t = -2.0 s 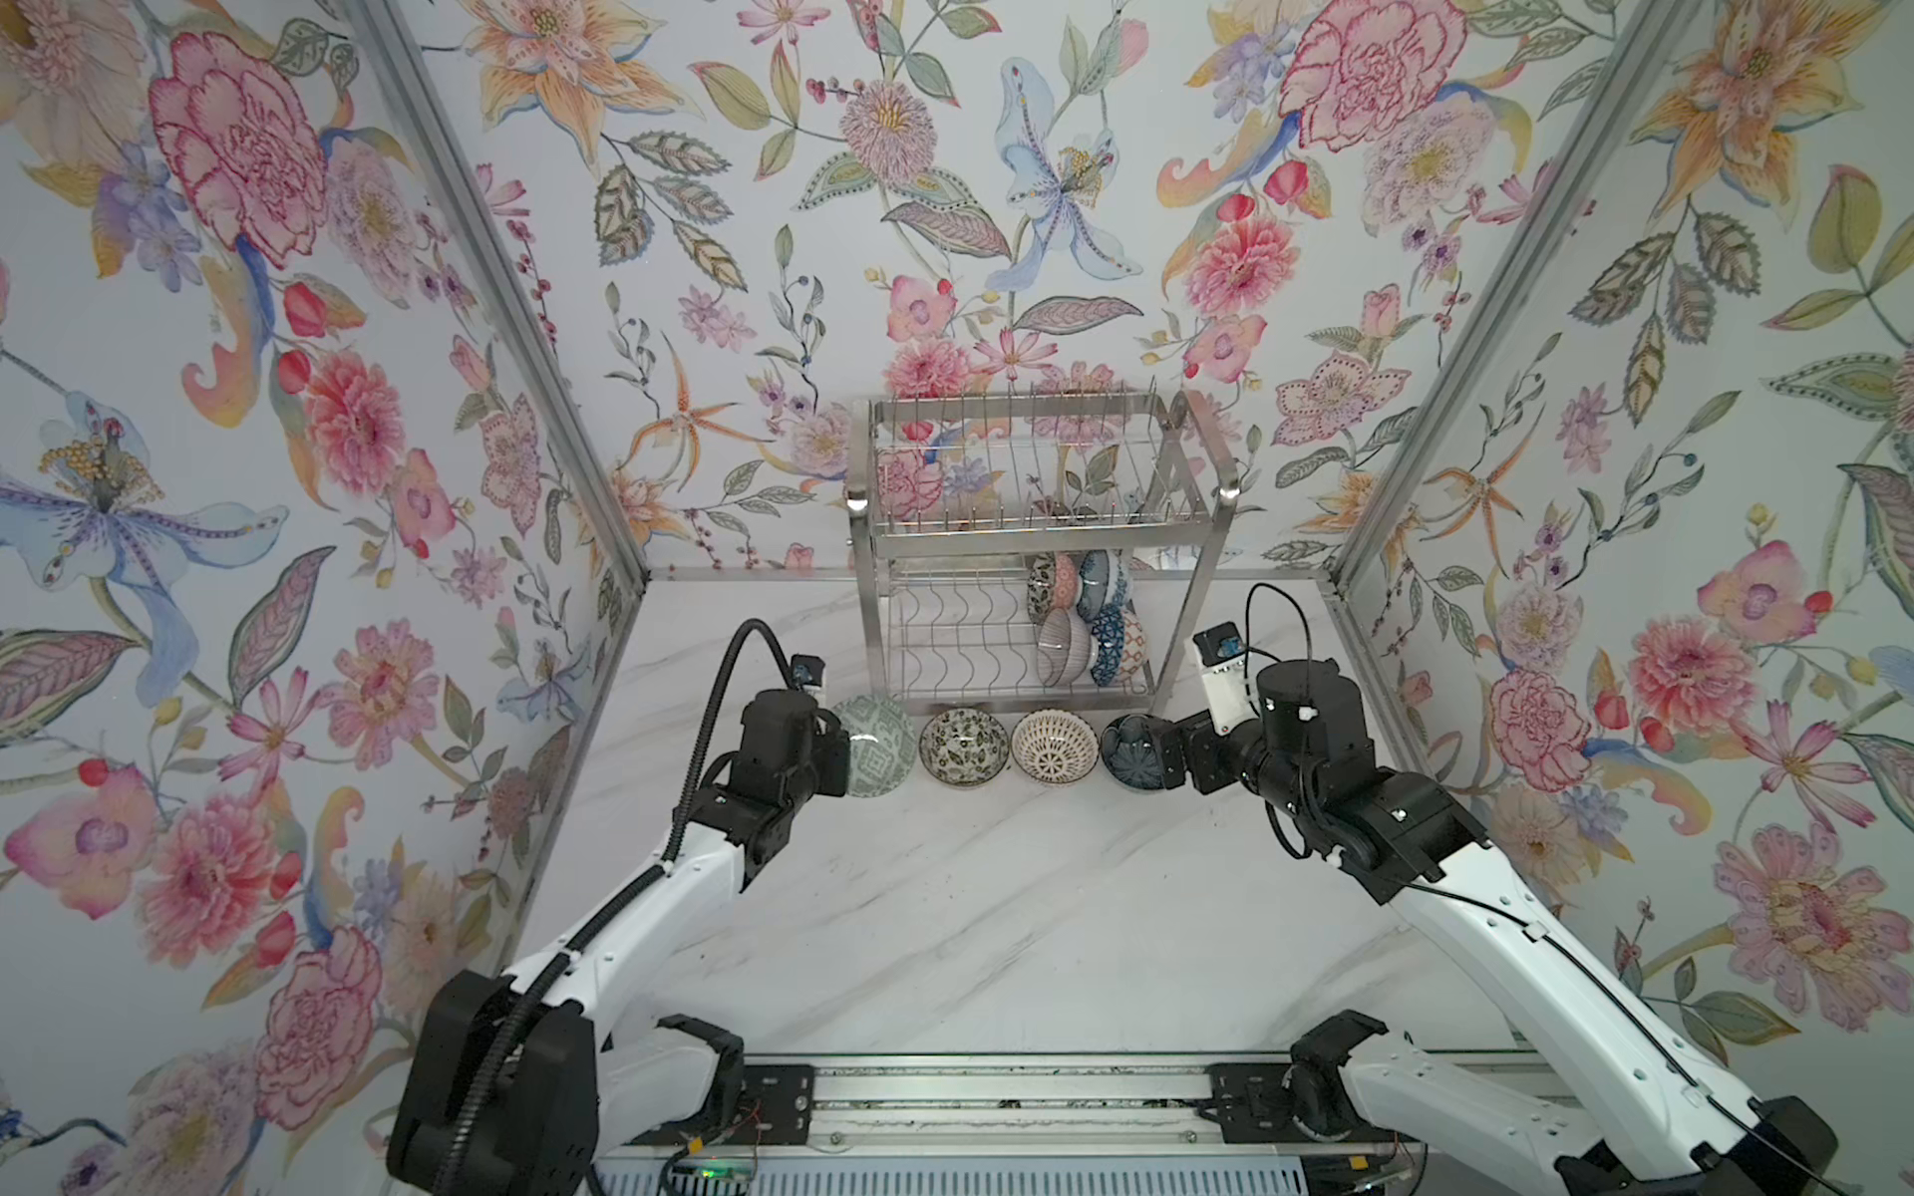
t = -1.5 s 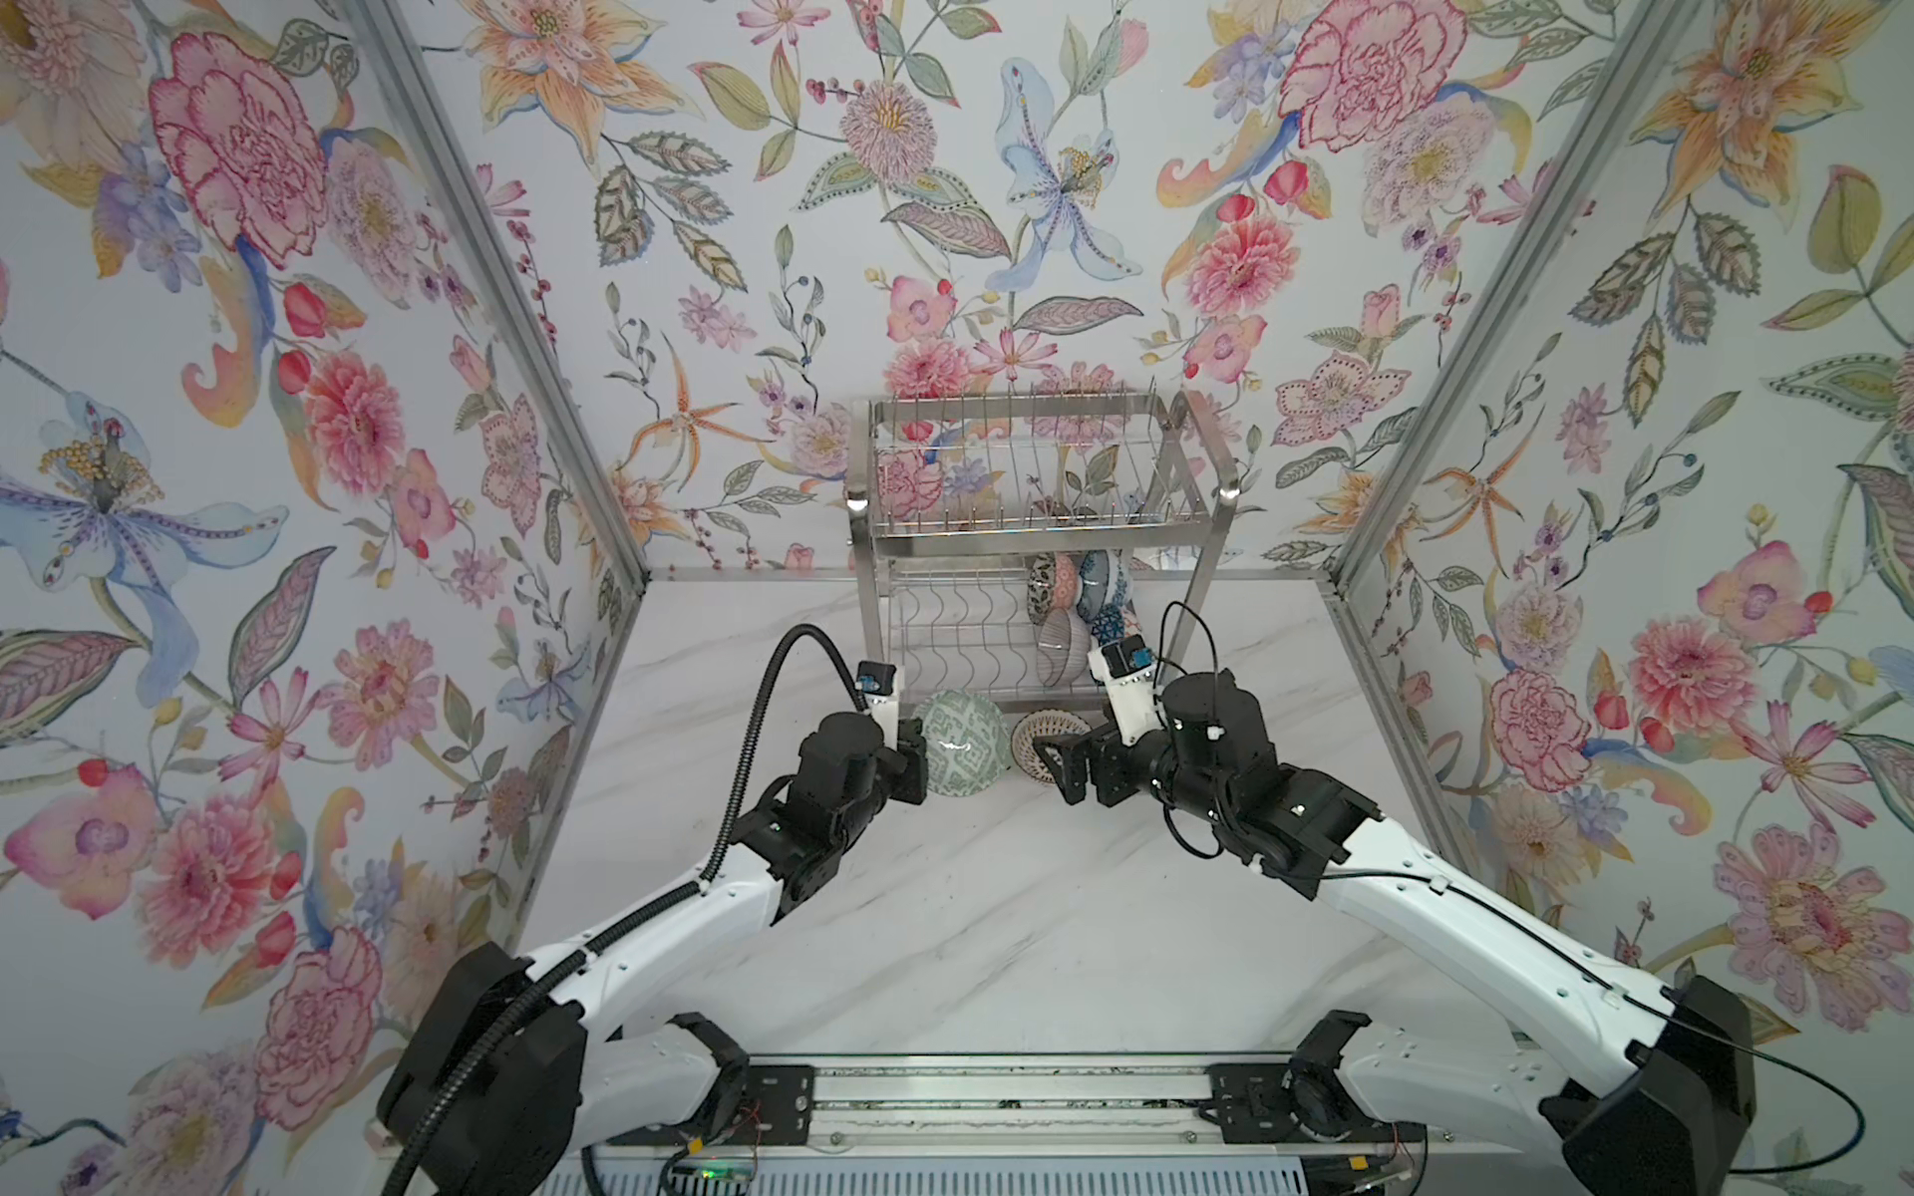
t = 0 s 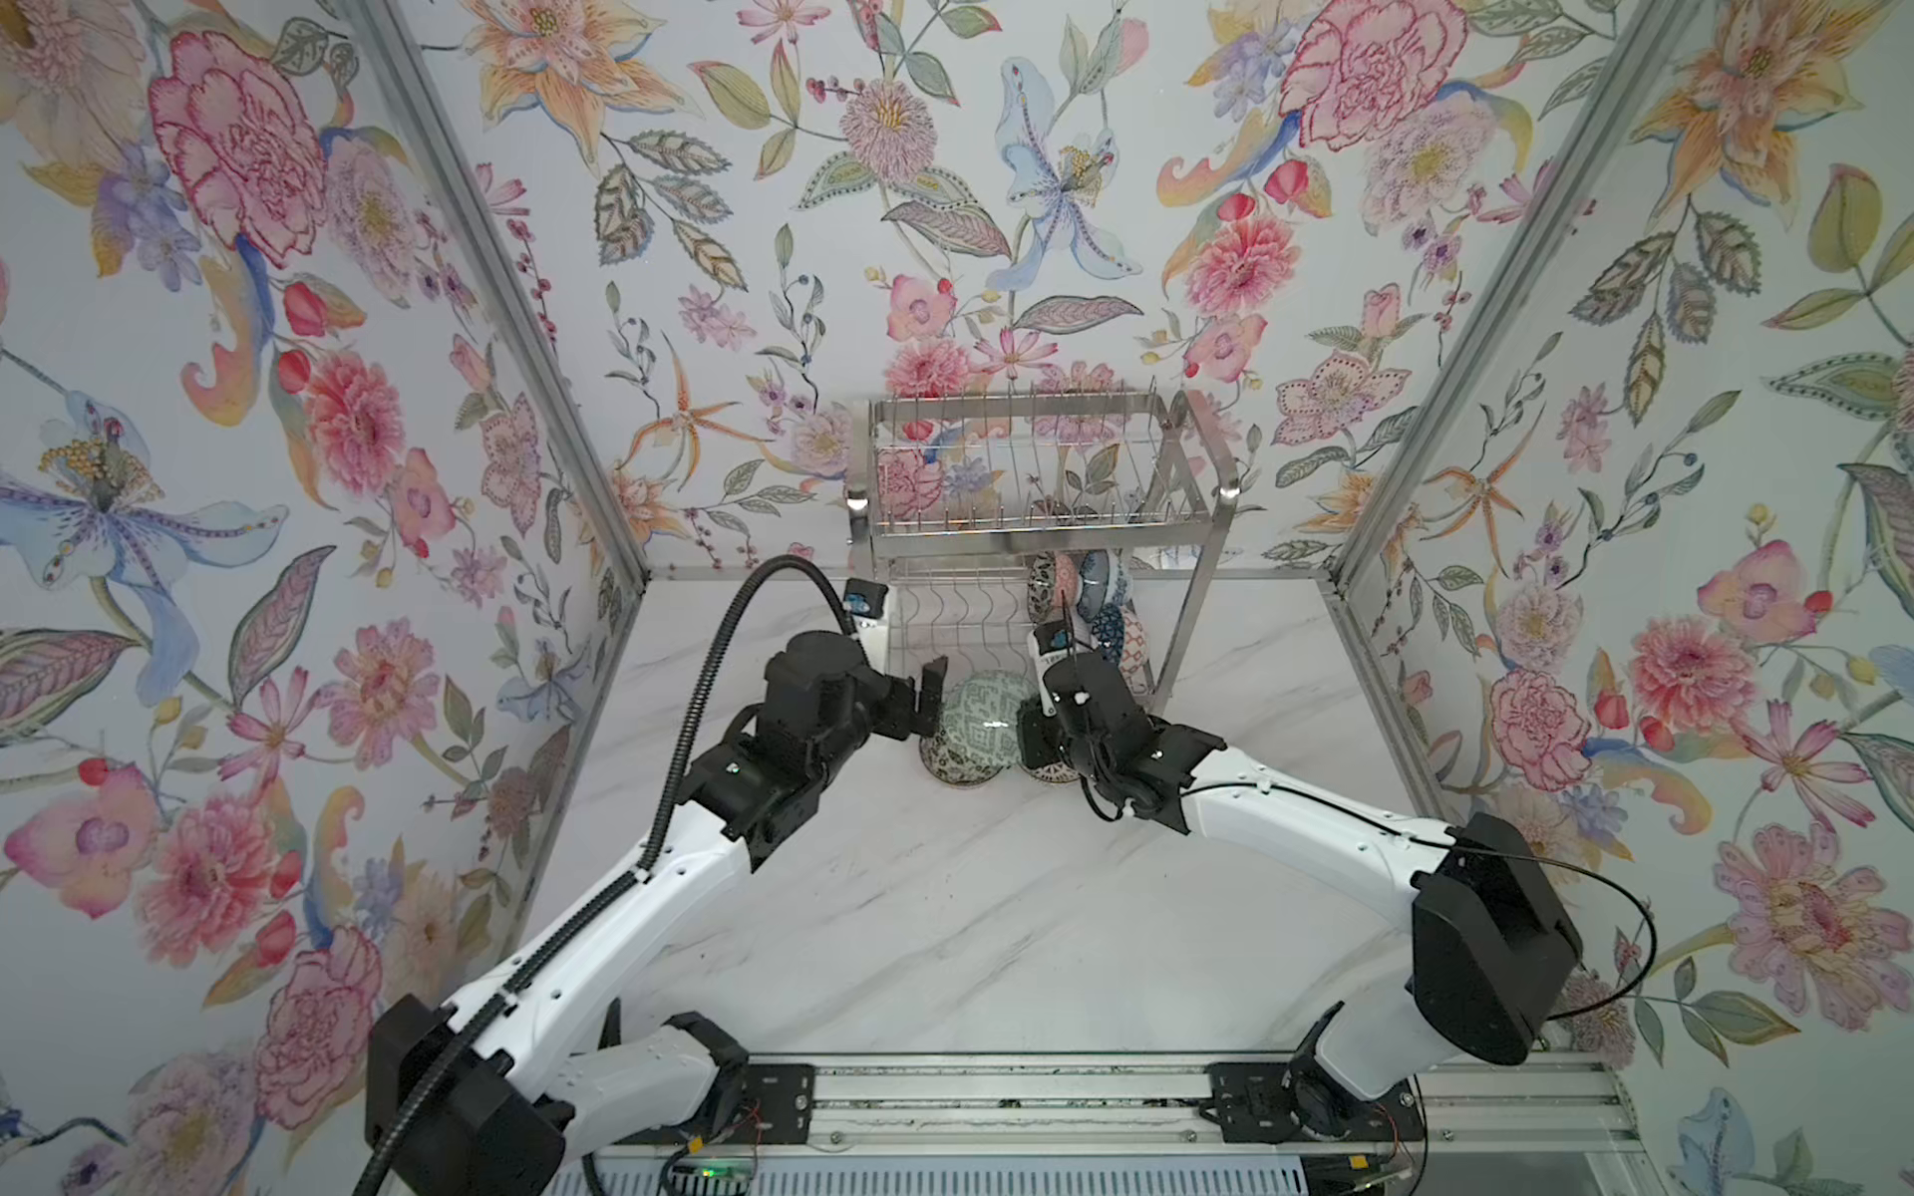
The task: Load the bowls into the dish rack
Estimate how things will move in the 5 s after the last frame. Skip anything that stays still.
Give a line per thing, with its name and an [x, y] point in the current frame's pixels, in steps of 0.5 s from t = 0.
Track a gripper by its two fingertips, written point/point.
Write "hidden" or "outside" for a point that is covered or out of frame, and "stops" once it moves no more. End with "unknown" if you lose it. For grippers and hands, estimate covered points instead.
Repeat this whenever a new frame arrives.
pale green bowl: [990, 721] [996, 654] [1001, 608] [1005, 591] stops
robot's left gripper: [861, 643]/[943, 663] [758, 672]/[841, 693] [757, 676]/[837, 697] [758, 674]/[839, 695] [760, 673]/[839, 695] [759, 673]/[839, 695] [764, 674]/[843, 696] [762, 686]/[841, 706] [812, 700]/[889, 725] [863, 738]/[933, 760] [885, 746]/[952, 764]
robot's right gripper: [1025, 706]/[1032, 704] [1041, 630]/[1046, 628] [1026, 585]/[1030, 582] [1023, 562]/[1026, 560] [1030, 560]/[1034, 558] [1012, 574]/[1026, 567] [968, 577]/[1021, 544] [980, 630]/[1035, 589] [996, 690]/[1055, 636] [1139, 716]/[1225, 669] [1201, 734]/[1290, 698]

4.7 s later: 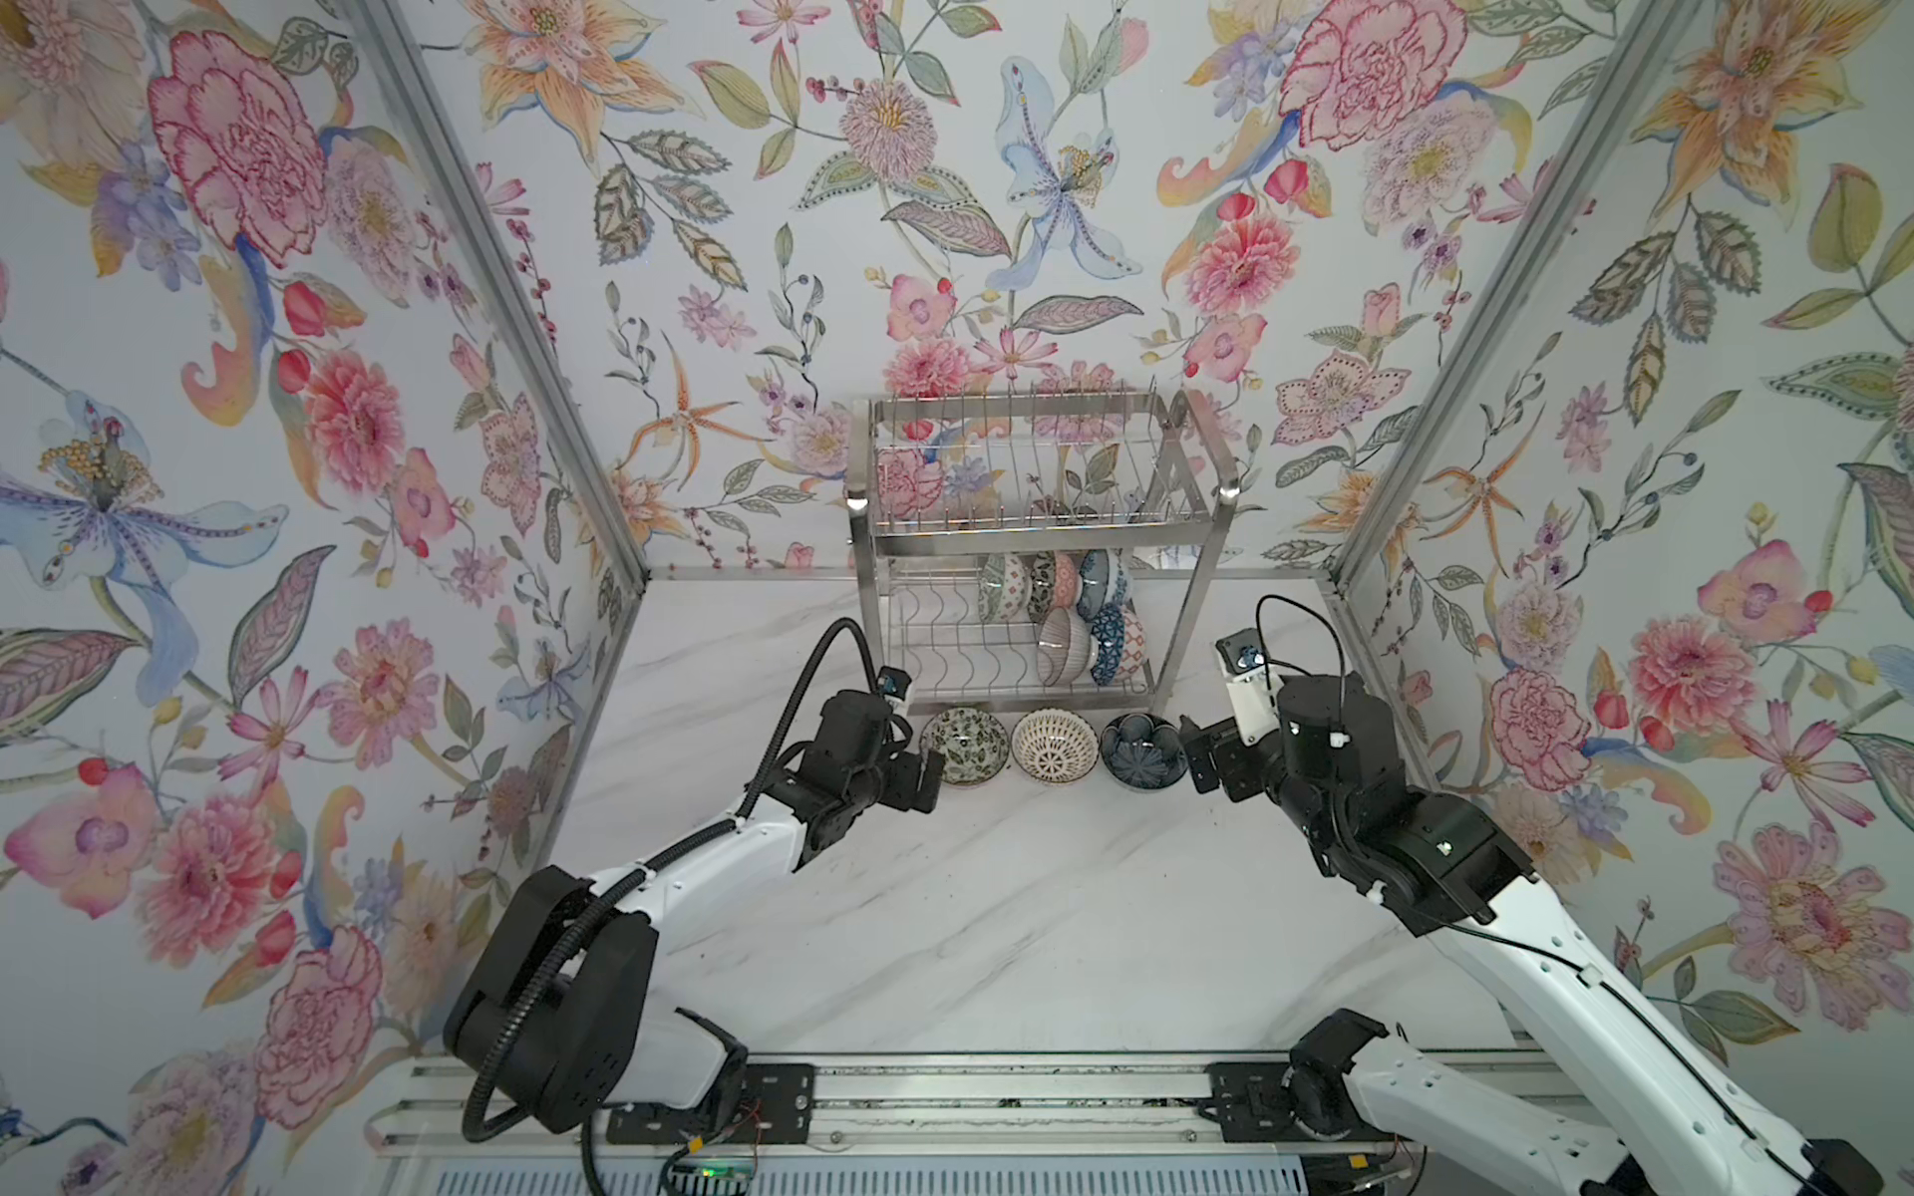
robot's left gripper: [875, 743]/[944, 764] [889, 752]/[955, 771] [899, 754]/[959, 770] [914, 755]/[957, 766] [928, 751]/[956, 758] [934, 749]/[944, 752] [918, 752]/[922, 753] [910, 724]/[914, 726] [907, 714]/[912, 715] [938, 703]/[943, 705] [953, 701]/[958, 702]
robot's right gripper: [1183, 722]/[1272, 683] [1212, 743]/[1303, 709] [1215, 767]/[1305, 734] [1210, 764]/[1299, 731] [1206, 764]/[1293, 731] [1205, 765]/[1292, 731] [1204, 765]/[1291, 732] [1192, 764]/[1276, 729] [1132, 738]/[1211, 704] [1026, 719]/[1099, 695] [1002, 708]/[1044, 703]

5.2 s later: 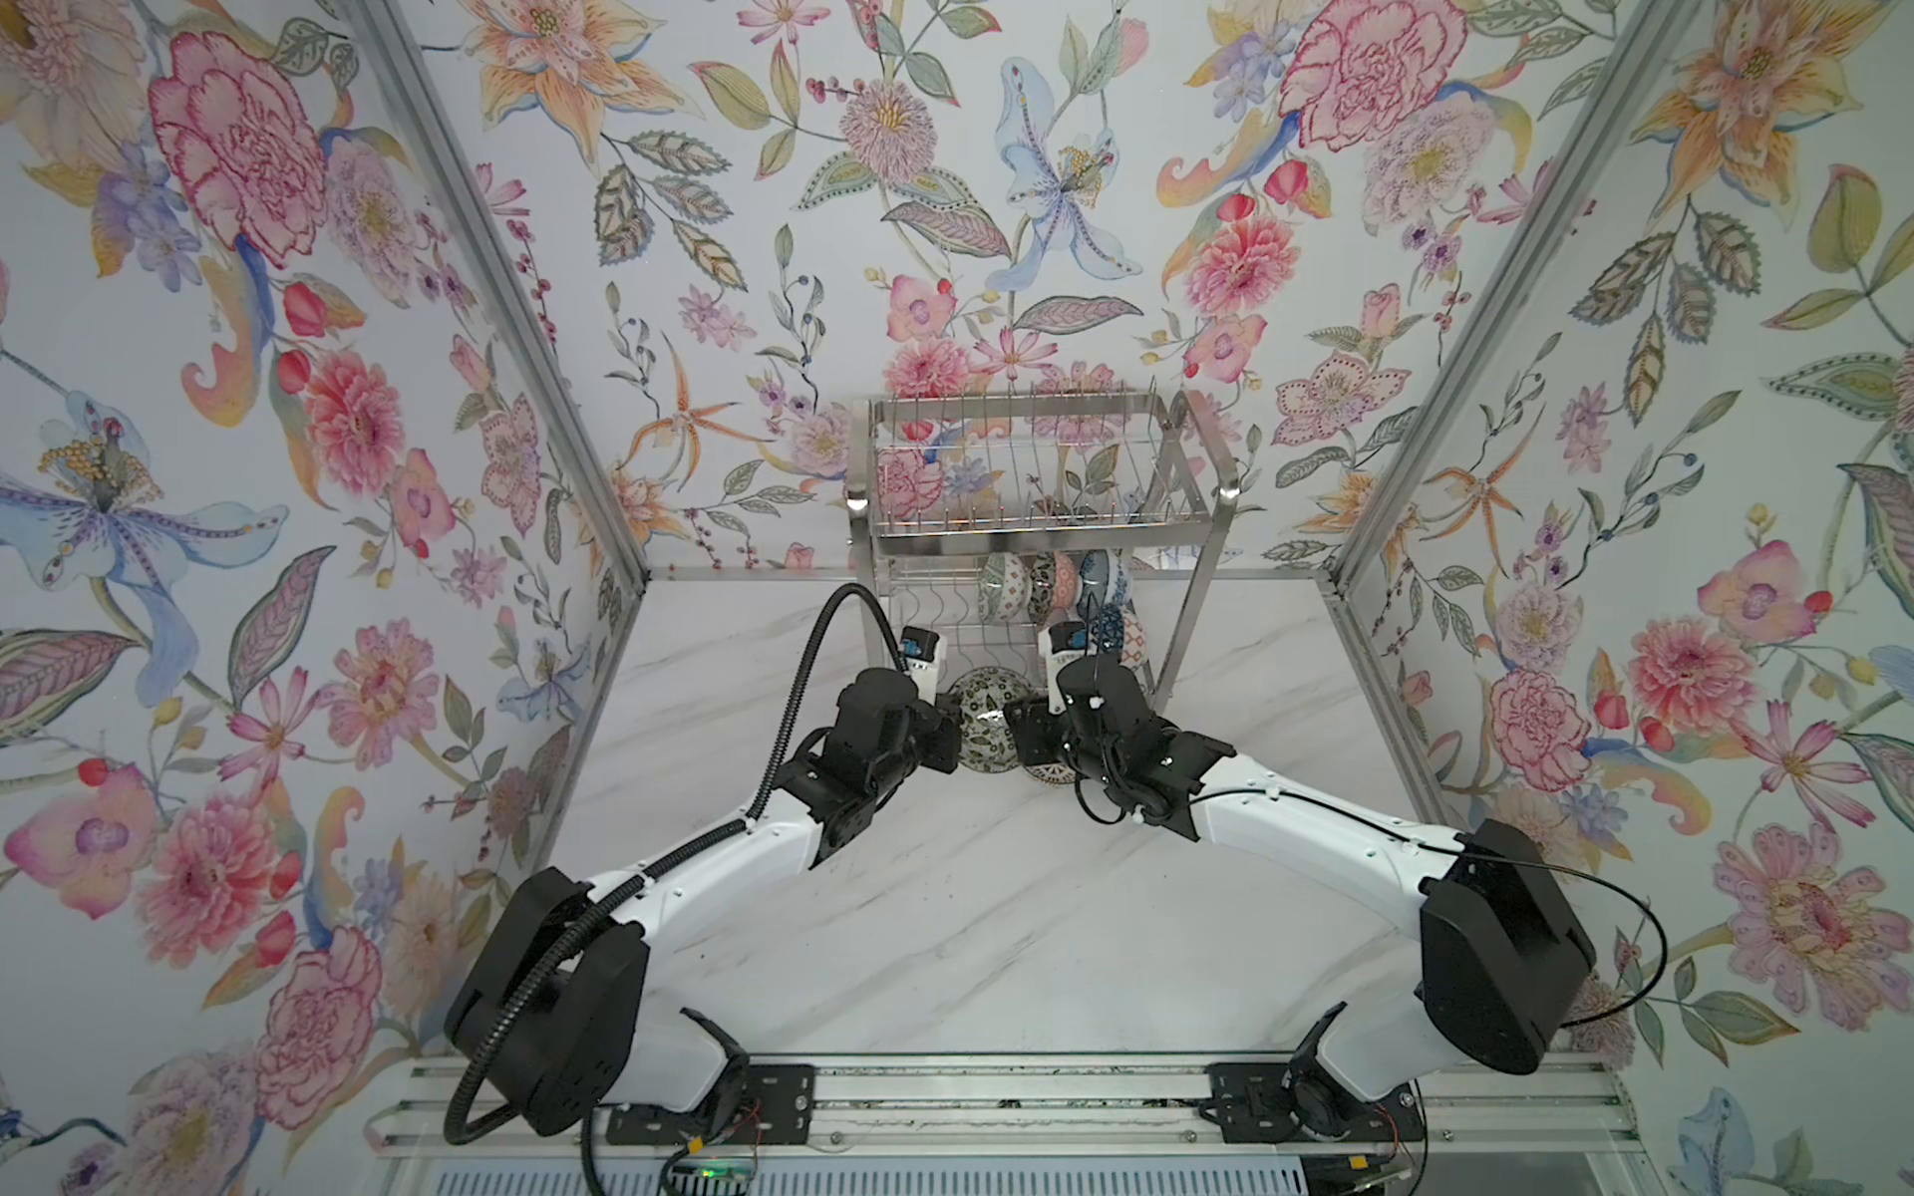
black leaf-patterned bowl with pink exterior: [990, 721] [1002, 717] [1007, 694] [1005, 656] [1001, 634] [1004, 635] stops
robot's left gripper: [955, 700]/[960, 702] [940, 685]/[978, 697] [802, 646]/[884, 671] [759, 684]/[839, 705] [761, 683]/[840, 704] [762, 685]/[841, 706] [761, 686]/[840, 707] [761, 686]/[840, 707] [761, 686]/[840, 707] [767, 686]/[845, 708] [796, 687]/[873, 713]
robot's right gripper: [1006, 708]/[1028, 707] [1019, 706]/[1027, 705] [1050, 669]/[1058, 667] [1043, 639]/[1050, 636] [1030, 612]/[1036, 608] [1034, 608]/[1039, 604] [1030, 609]/[1035, 604] [1023, 614]/[1035, 603] [1009, 619]/[1032, 602] [982, 634]/[1035, 591] [1017, 703]/[1081, 657]

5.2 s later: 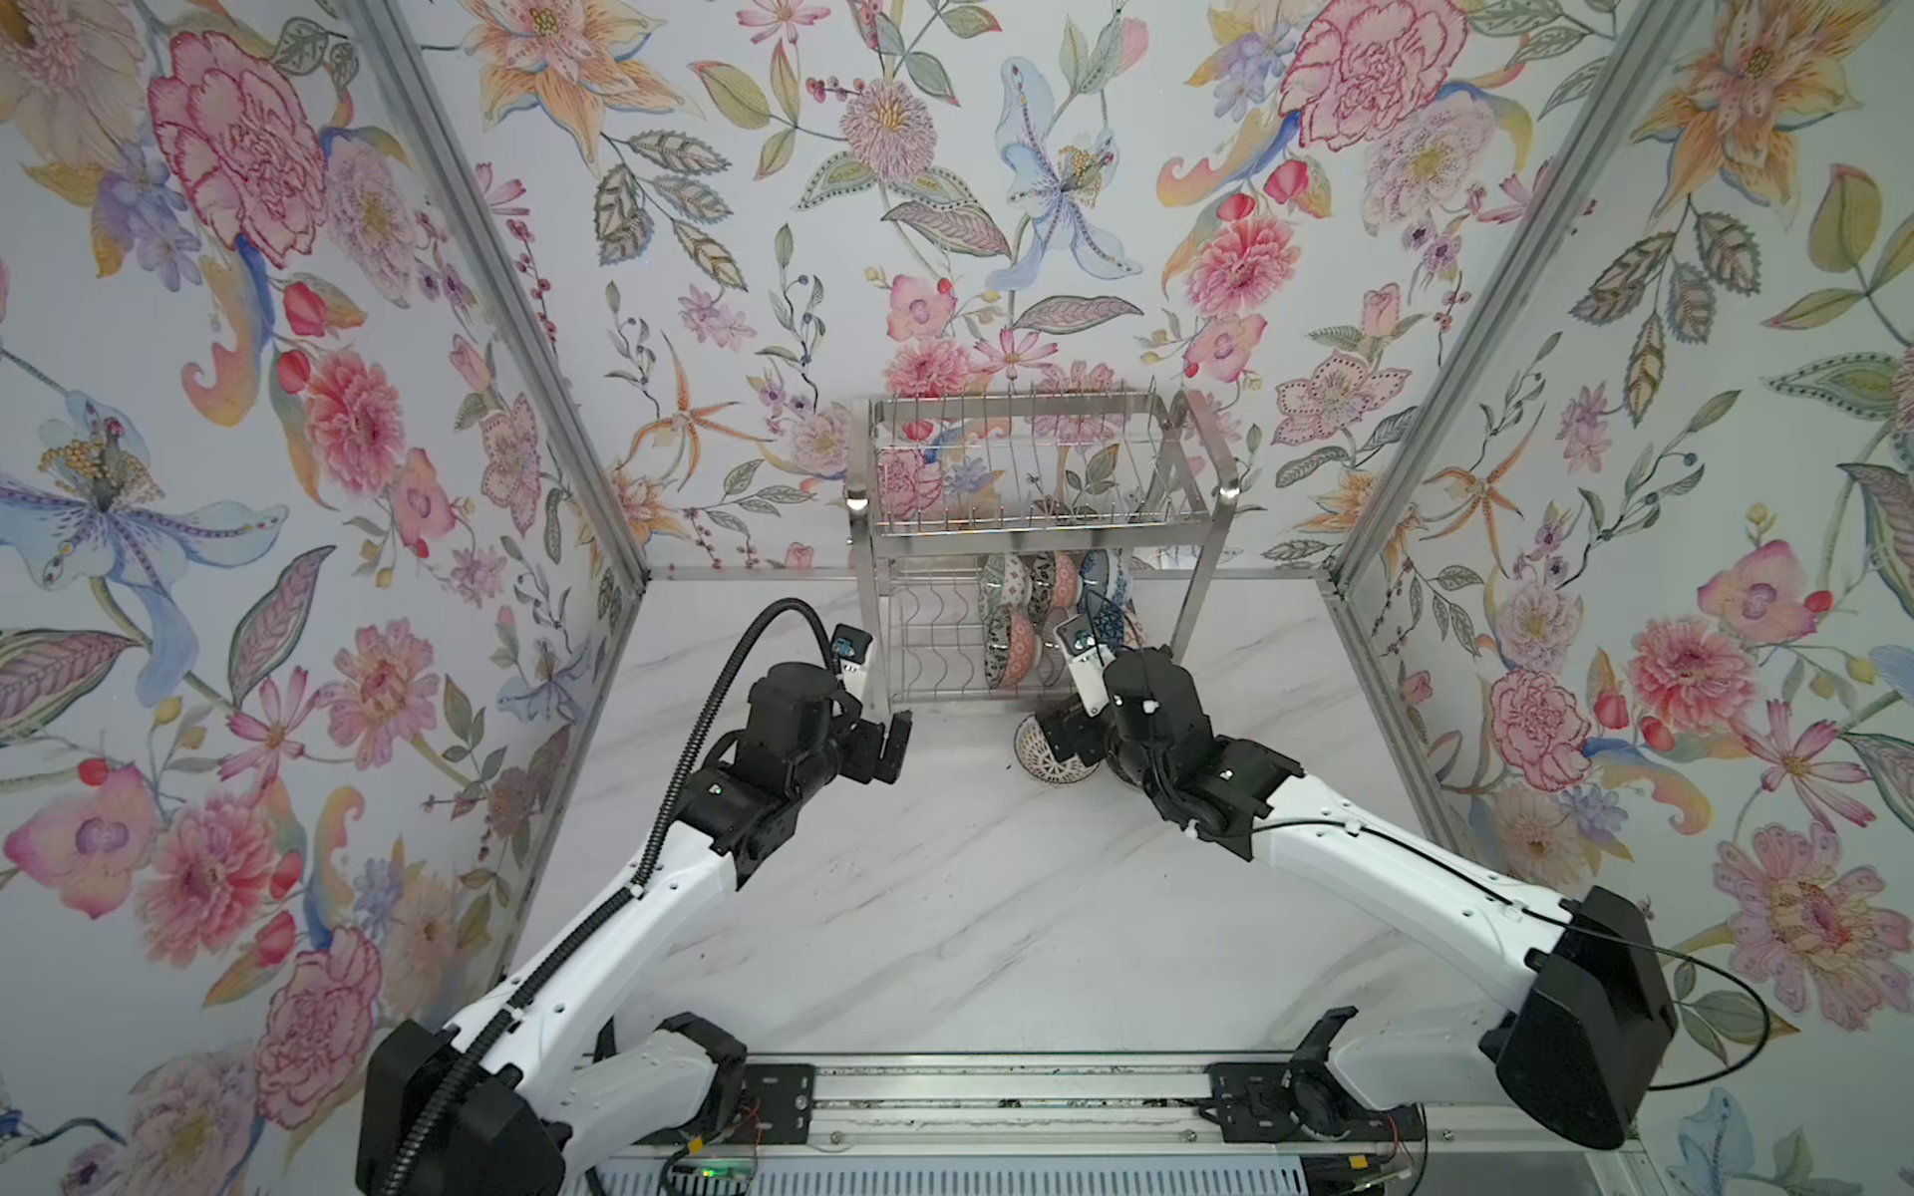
cream lattice-patterned bowl: [1059, 747] [1059, 747] [1059, 747] [1059, 747] [1059, 747] [1059, 751] [1047, 751] [1027, 748] [1008, 745] [1017, 715] [1008, 715]
robot's left gripper: [832, 691]/[910, 718] [901, 715]/[972, 741] [964, 719]/[1030, 745] [992, 718]/[1055, 743] [1006, 725]/[1049, 742] [1018, 730]/[1039, 739] [1018, 734]/[1024, 736] [964, 751]/[969, 753] [969, 720]/[974, 723] [971, 696]/[977, 697] [963, 698]/[968, 699]
robot's right gripper: [1044, 699]/[1116, 657] [1124, 697]/[1203, 672] [1131, 701]/[1211, 677] [1135, 706]/[1215, 682] [1139, 706]/[1220, 682] [1141, 705]/[1221, 681] [1141, 704]/[1222, 681] [1104, 723]/[1181, 693] [1031, 735]/[1102, 705] [1012, 726]/[1067, 716] [1028, 711]/[1033, 710]

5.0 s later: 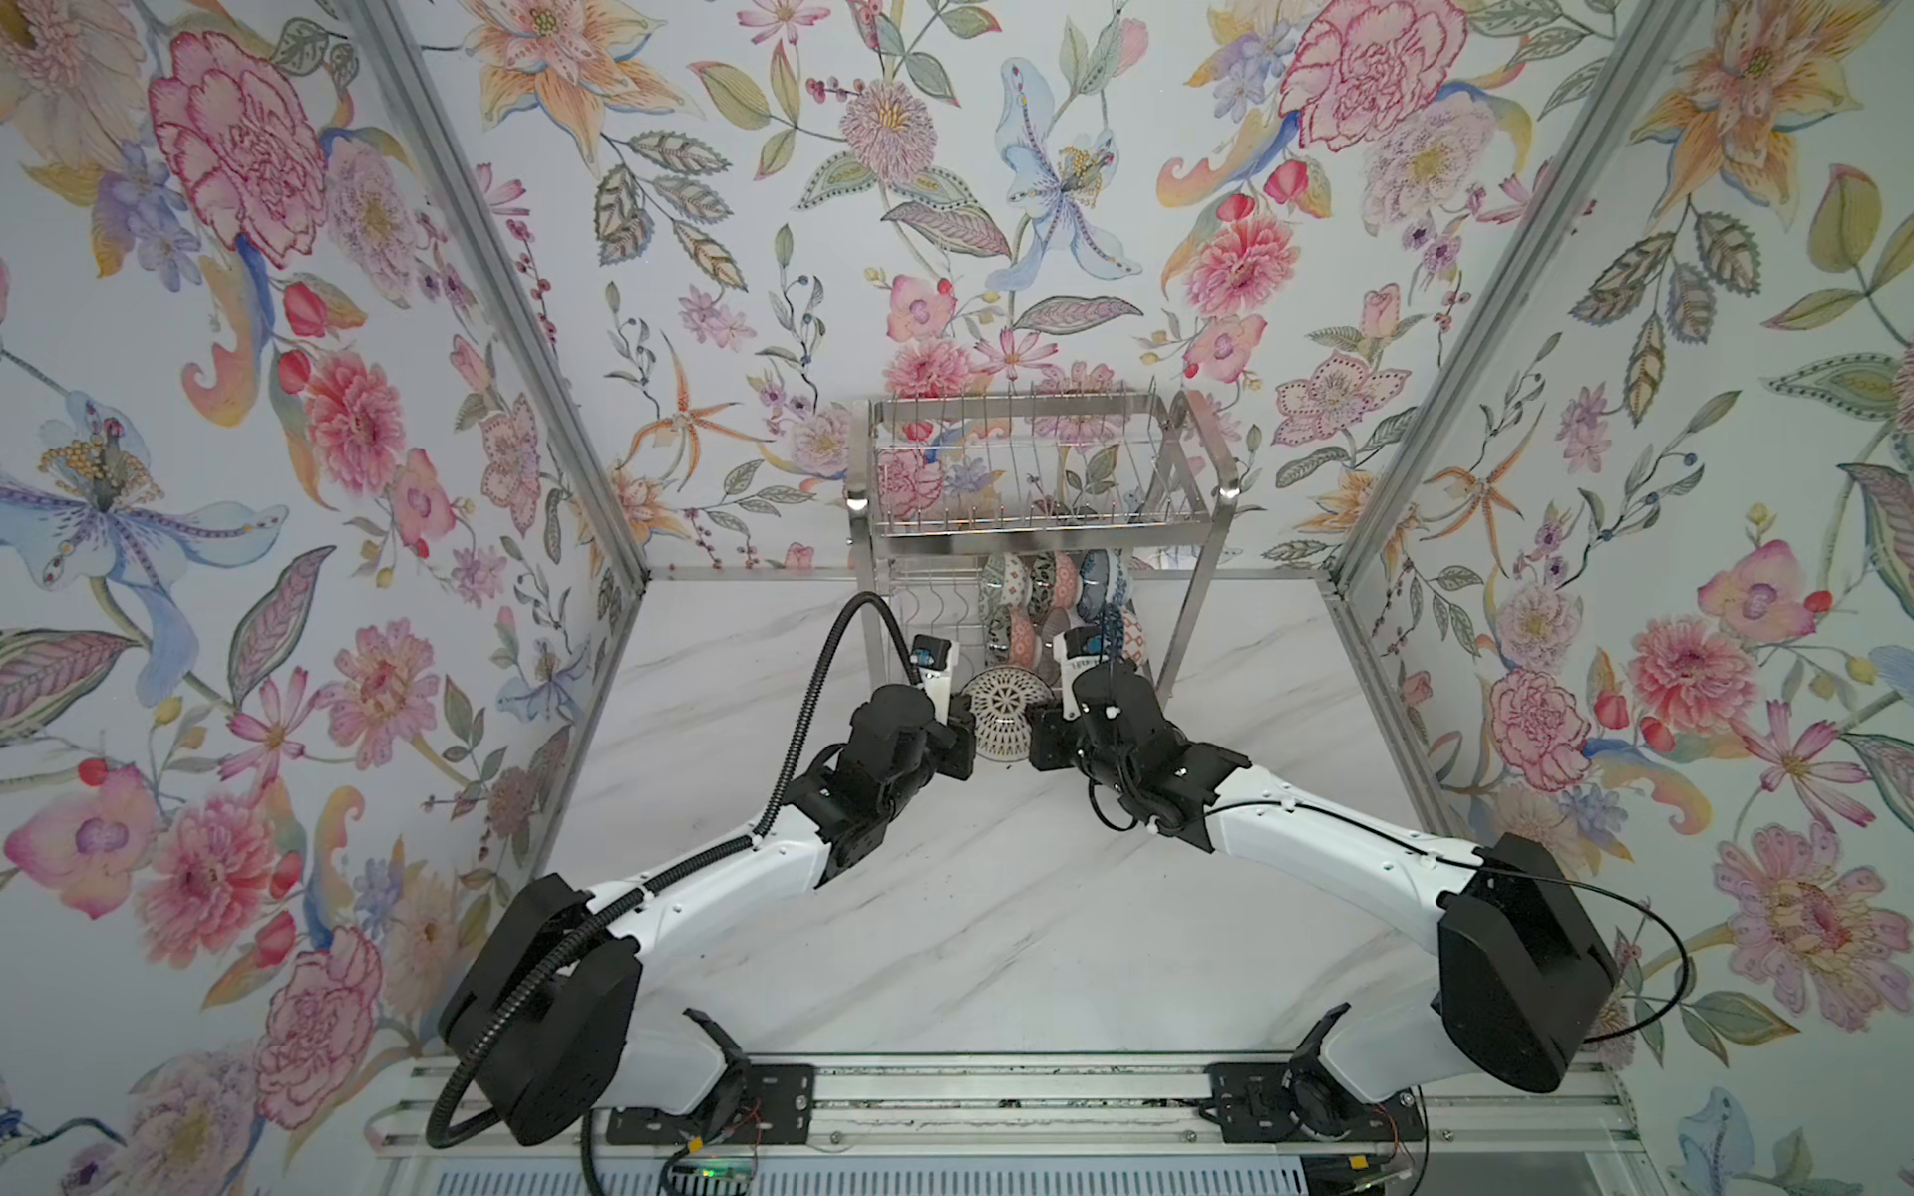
cream lattice-patterned bowl: [1008, 715] [1011, 724] [988, 686] [966, 646] [951, 610] [951, 592] stops
robot's left gripper: [963, 698]/[968, 699] [930, 679]/[987, 693] [799, 657]/[883, 674] [731, 674]/[816, 690] [746, 678]/[828, 696] stops
robot's right gripper: [1028, 711]/[1033, 710] [1028, 716]/[1035, 715] [1022, 680]/[1029, 678] [1005, 632]/[1011, 629] [979, 606]/[985, 603] [970, 579]/[975, 576] [972, 567]/[977, 564] [976, 563]/[981, 560] [973, 563]/[979, 559] [959, 571]/[974, 561] [939, 588]/[969, 565]

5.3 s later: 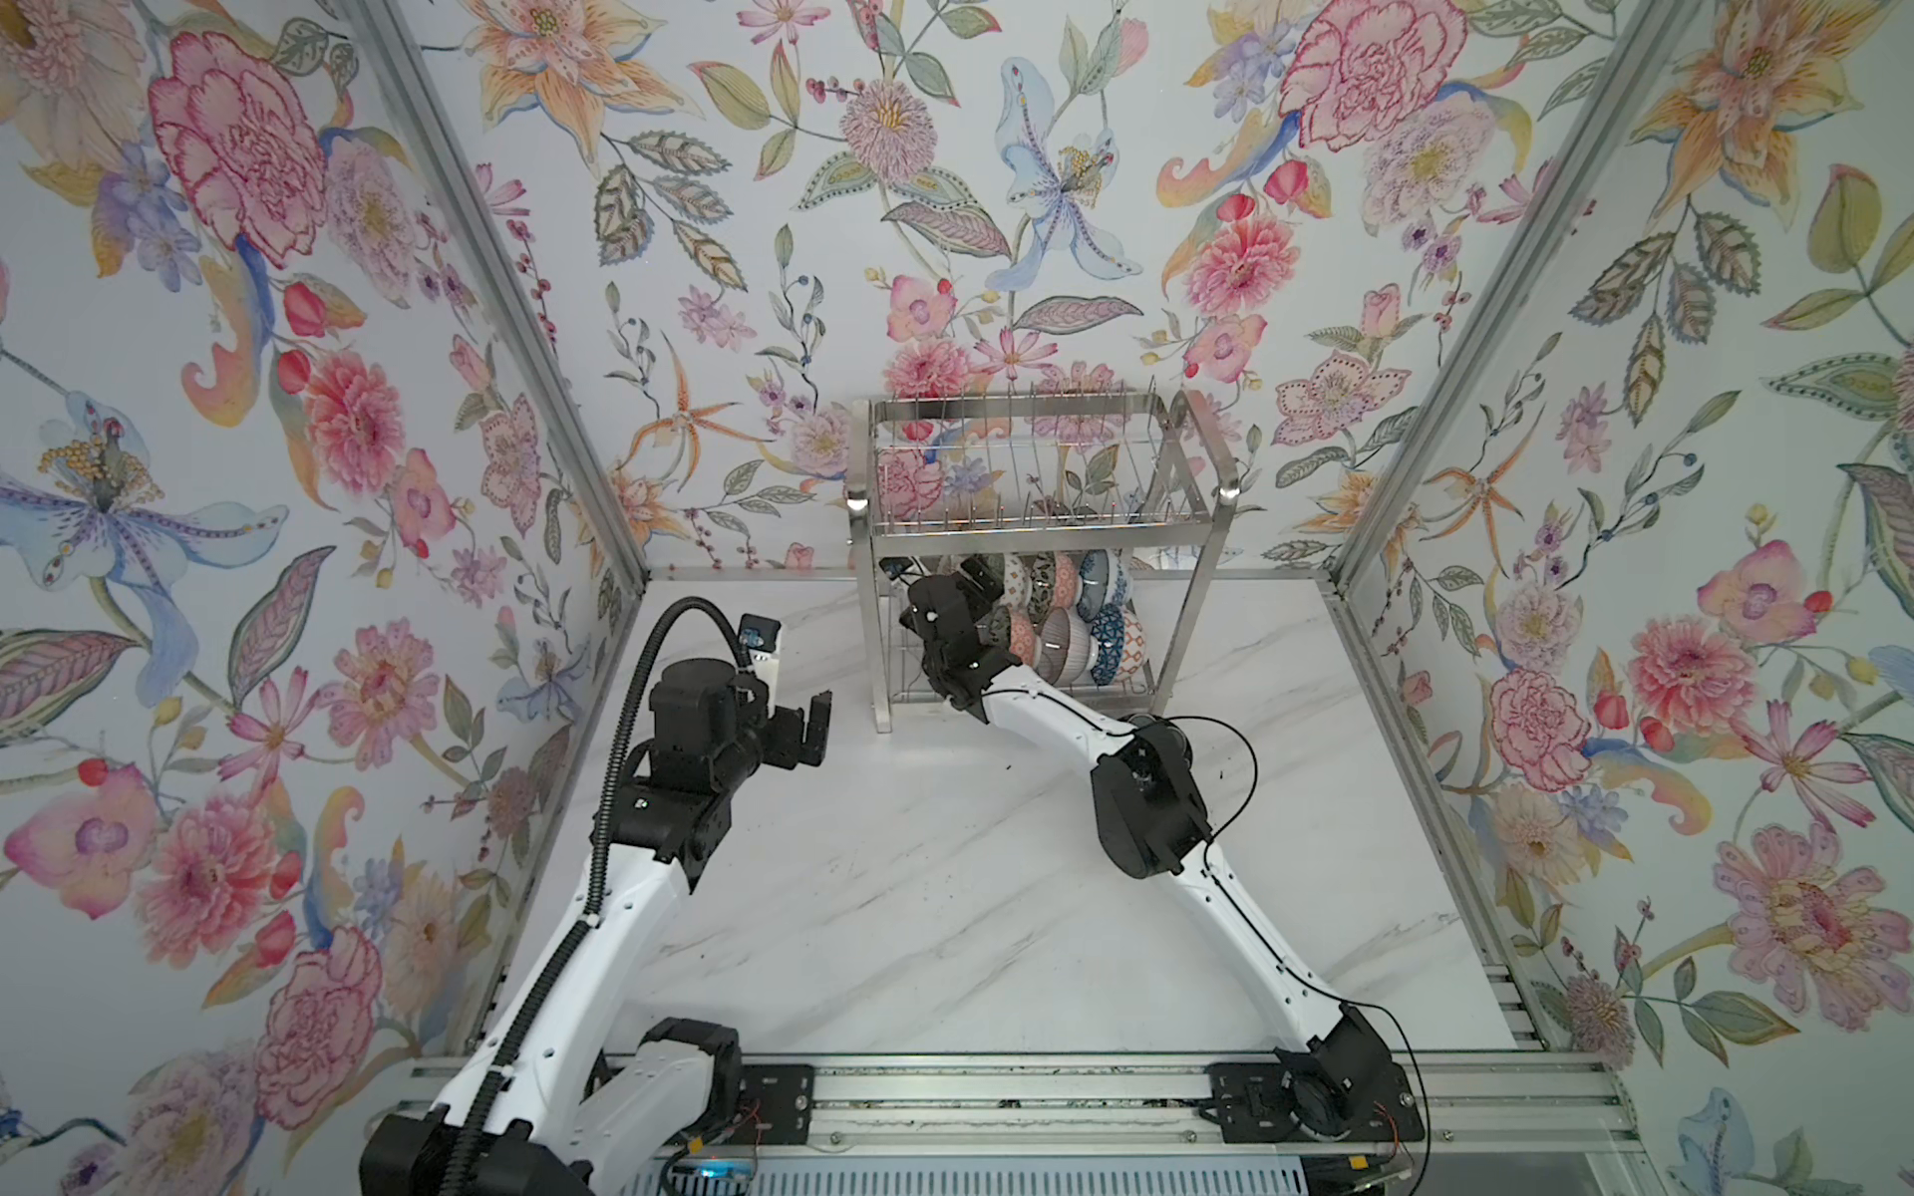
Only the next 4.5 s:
robot's left gripper: [746, 678]/[828, 697] [744, 676]/[825, 695] [746, 680]/[829, 699] [828, 701]/[907, 730] [936, 721]/[1008, 753] [1010, 730]/[1077, 762] [1061, 735]/[1118, 760] [1099, 732]/[1135, 747] [1106, 744]/[1126, 753] [1114, 748]/[1119, 750]
robot's right gripper: [931, 590]/[976, 552] [929, 612]/[980, 569] [952, 647]/[1011, 598] [1055, 673]/[1128, 630] [1151, 685]/[1233, 665] [1171, 685]/[1256, 667] [1180, 688]/[1267, 672] stops

